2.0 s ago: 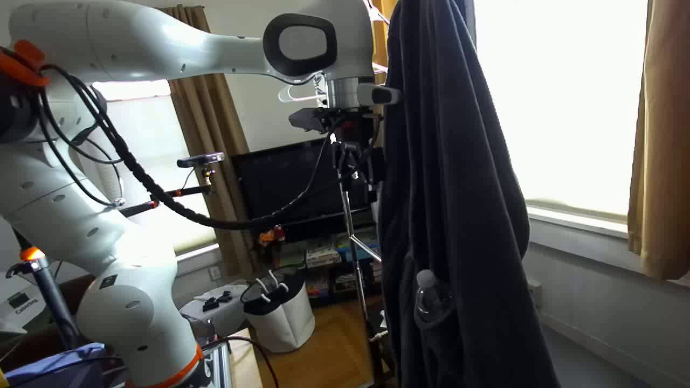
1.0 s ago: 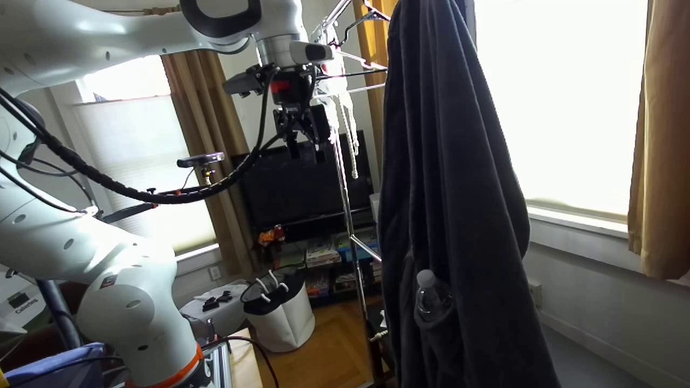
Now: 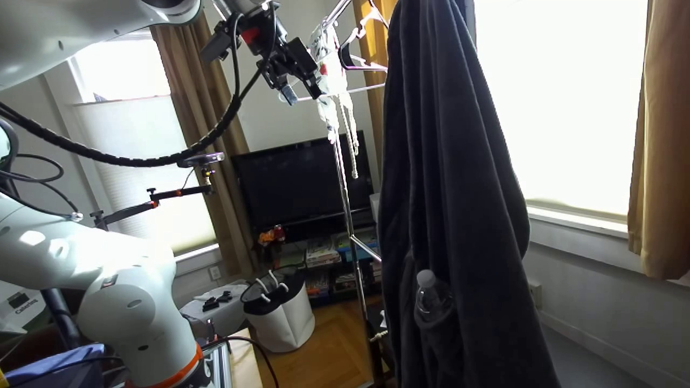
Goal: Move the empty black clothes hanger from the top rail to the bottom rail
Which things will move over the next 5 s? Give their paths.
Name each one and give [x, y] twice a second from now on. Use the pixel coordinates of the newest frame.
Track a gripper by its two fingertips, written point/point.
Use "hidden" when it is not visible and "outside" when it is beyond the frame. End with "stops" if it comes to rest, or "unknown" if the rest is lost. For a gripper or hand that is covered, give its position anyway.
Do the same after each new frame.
black clothes hanger: [369, 47] [365, 49] [362, 50] [359, 50] stops
gripper: [319, 97]/[297, 104] [317, 53]/[293, 70] [327, 43]/[303, 63] [350, 54]/[333, 65] [343, 61]/[341, 62] [332, 52]/[331, 53] [325, 25]/[324, 26] [333, 49]/[324, 53] [329, 69]/[309, 76] [331, 66]/[308, 84] [326, 74]/[300, 95]

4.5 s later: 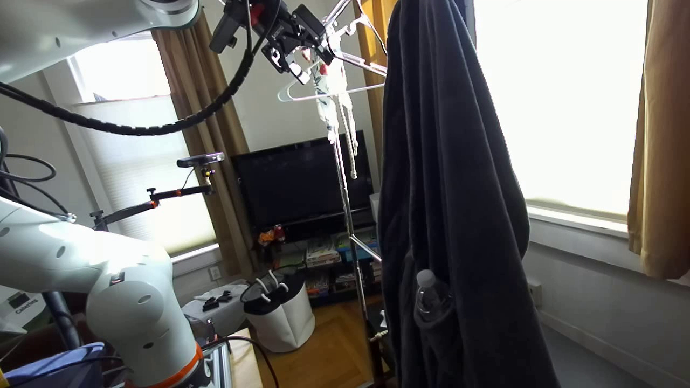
black clothes hanger: [357, 46] [354, 50] [352, 54] [351, 55] [351, 55] [355, 54] [356, 53] [356, 53] [355, 52] [348, 44] [343, 40]
gripper: [332, 65]/[309, 83] [326, 74]/[300, 95] [328, 70]/[299, 88] [330, 66]/[303, 78] [318, 53]/[298, 63] [326, 49]/[307, 61] [337, 70]/[317, 78] [333, 76]/[320, 81] [324, 80]/[322, 81] [317, 71]/[315, 73] [306, 64]/[304, 65]

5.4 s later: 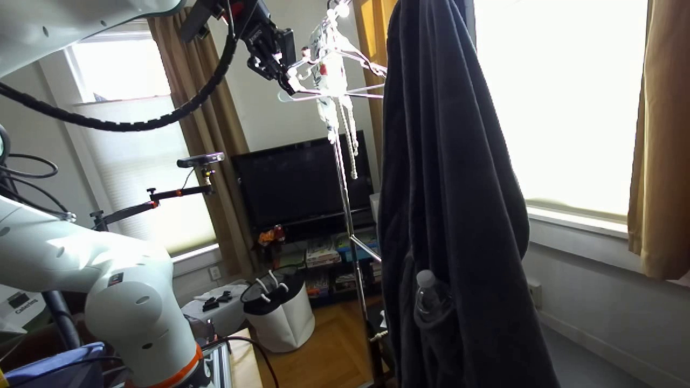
black clothes hanger: [340, 68] [344, 147] [347, 197] [346, 206] [339, 222] [332, 259] [339, 270] [349, 275] [363, 276] [372, 277] [371, 277]
gripper: [299, 91]/[297, 93] [288, 174]/[285, 174] [290, 212]/[289, 211] [290, 211]/[288, 210] [280, 228]/[278, 227] [269, 258]/[267, 256] [289, 264]/[288, 263] [307, 269]/[306, 268] [327, 273]/[325, 272] [333, 273]/[328, 268] [339, 254]/[324, 245]

